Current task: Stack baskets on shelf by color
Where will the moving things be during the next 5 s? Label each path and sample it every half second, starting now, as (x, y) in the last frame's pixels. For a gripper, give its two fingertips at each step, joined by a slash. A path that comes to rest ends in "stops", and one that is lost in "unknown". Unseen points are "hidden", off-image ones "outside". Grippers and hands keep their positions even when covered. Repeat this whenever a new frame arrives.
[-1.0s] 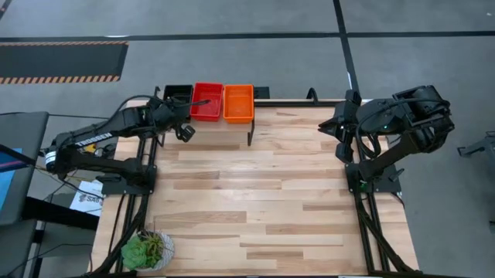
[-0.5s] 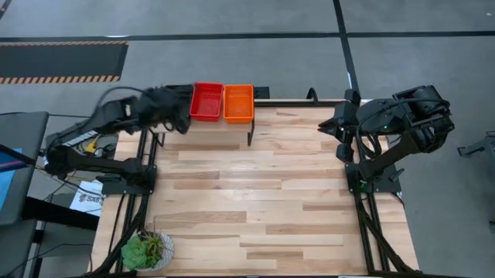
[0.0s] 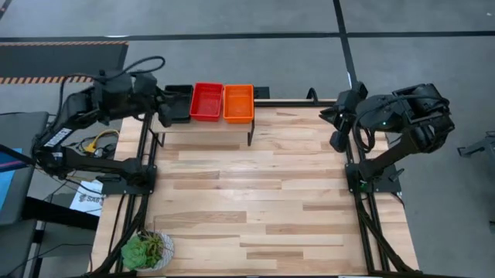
robot's left gripper: (183, 94)/(183, 95) (191, 113)/(192, 113) (192, 122)/(192, 122) (190, 109)/(190, 110) (194, 131)/(194, 131) (192, 122)/(193, 122) (183, 113)/(183, 113) (174, 113)/(174, 113) (175, 115)/(175, 115) (167, 104)/(167, 104) (168, 116)/(168, 116)
robot's right gripper: (318, 117)/(320, 113) (318, 118)/(320, 114) (318, 118)/(320, 114) (321, 117)/(323, 112) (322, 117)/(323, 112) (322, 118)/(323, 113) (322, 118)/(323, 113) (322, 118)/(323, 113) (322, 118)/(323, 113) (321, 118)/(323, 113) (331, 111)/(332, 106)

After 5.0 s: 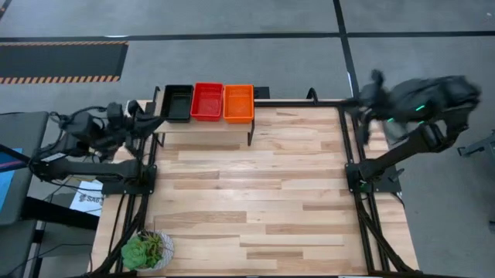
robot's left gripper: (168, 116)/(168, 116) (182, 132)/(182, 133) (183, 142)/(183, 142) (193, 154)/(193, 154) stops
robot's right gripper: (331, 111)/(332, 106) (364, 108)/(364, 104) (349, 132)/(349, 129) (325, 147)/(325, 144) (313, 156)/(313, 153) stops

